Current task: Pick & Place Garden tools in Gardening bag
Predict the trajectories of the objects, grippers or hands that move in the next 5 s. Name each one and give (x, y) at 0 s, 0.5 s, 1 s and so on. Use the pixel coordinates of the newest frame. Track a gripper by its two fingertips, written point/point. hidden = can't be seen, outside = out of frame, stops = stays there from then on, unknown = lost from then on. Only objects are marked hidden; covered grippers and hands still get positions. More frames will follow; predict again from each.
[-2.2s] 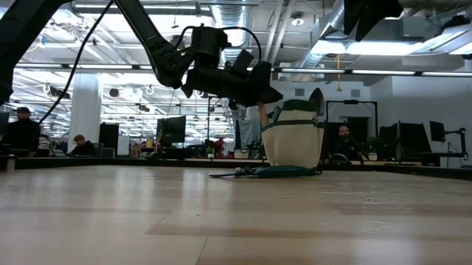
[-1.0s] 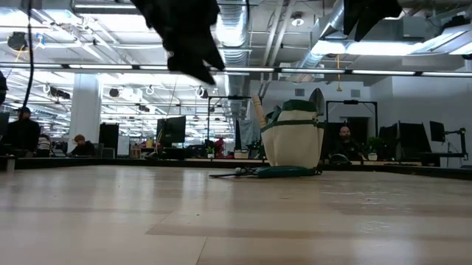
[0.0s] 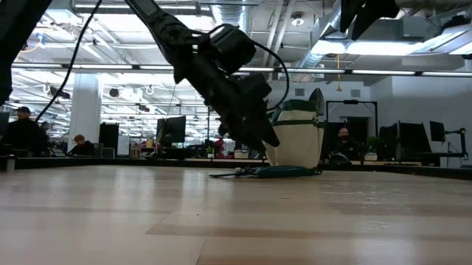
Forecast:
green-handled pruning shears: (268, 172) (268, 172) (264, 172) (257, 169) (264, 111) (252, 54) hidden hidden hidden hidden hidden
robot's left gripper: (268, 137)/(278, 126) (269, 158)/(279, 153) (267, 167)/(271, 165) (265, 160)/(267, 159) (266, 102)/(268, 100) (258, 46)/(259, 43) outside outside outside outside outside
robot's right gripper: (342, 33)/(352, 40) (342, 33)/(352, 40) (342, 33)/(353, 40) (342, 33)/(352, 40) (341, 33)/(351, 39) (329, 21)/(339, 31) outside outside outside outside outside

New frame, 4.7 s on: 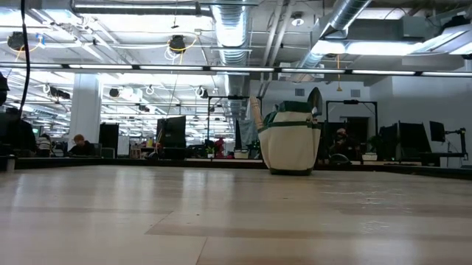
green-handled pruning shears: hidden hidden hidden hidden hidden hidden (286, 78) (286, 89) (286, 102) (285, 115) (286, 119)
robot's right gripper: outside outside outside outside outside (281, 40)/(283, 42) (280, 51)/(281, 52) (273, 66)/(275, 65) (268, 72)/(270, 71) (279, 88)/(281, 88) (284, 98)/(287, 98)

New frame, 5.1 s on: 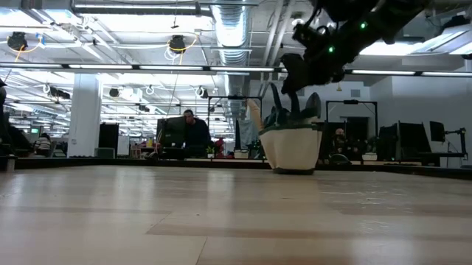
green-handled pruning shears: (286, 119) (293, 126) (291, 132) stops
robot's right gripper: (283, 93)/(286, 93) (291, 100)/(294, 100) (287, 113)/(291, 112) (288, 100)/(298, 100) (338, 75)/(335, 84) outside outside outside outside outside outside

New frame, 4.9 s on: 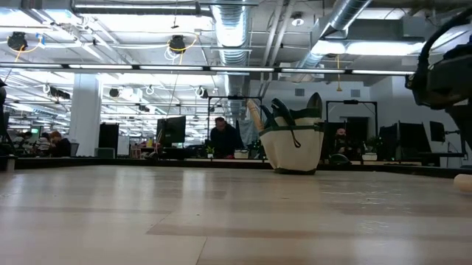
wooden-handled garden trowel: (469, 183) (470, 187) (423, 141) (370, 82) (333, 55) (304, 49) (310, 78) (322, 88) (319, 99) (313, 113) (310, 127)
robot's right gripper: outside outside (392, 144)/(398, 145) (339, 54)/(344, 57) (347, 41)/(351, 42) (296, 29)/(298, 31) (305, 57)/(307, 59) (316, 67)/(319, 69) (316, 78)/(318, 80) (308, 90)/(309, 92) (303, 110)/(305, 111)

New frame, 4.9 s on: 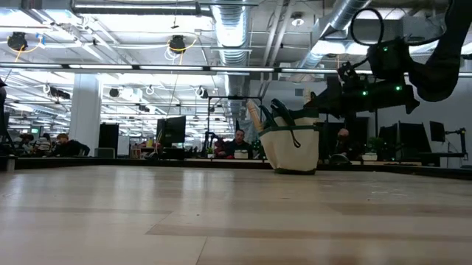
wooden-handled garden trowel: (310, 125) (310, 132) (317, 132) stops
robot's left gripper: outside outside outside outside outside outside (150, 13)/(150, 13) (128, 20)/(128, 20) (128, 38)/(128, 38) (135, 47)/(135, 47) (137, 73)/(137, 73)
robot's right gripper: (304, 107)/(305, 108) (303, 114)/(305, 116) (303, 103)/(309, 109) (319, 69)/(324, 77) (352, 6)/(351, 19) outside (357, 6)/(357, 6) (357, 17)/(357, 17) (369, 15)/(369, 15) (366, 36)/(366, 36) (361, 60)/(361, 60)

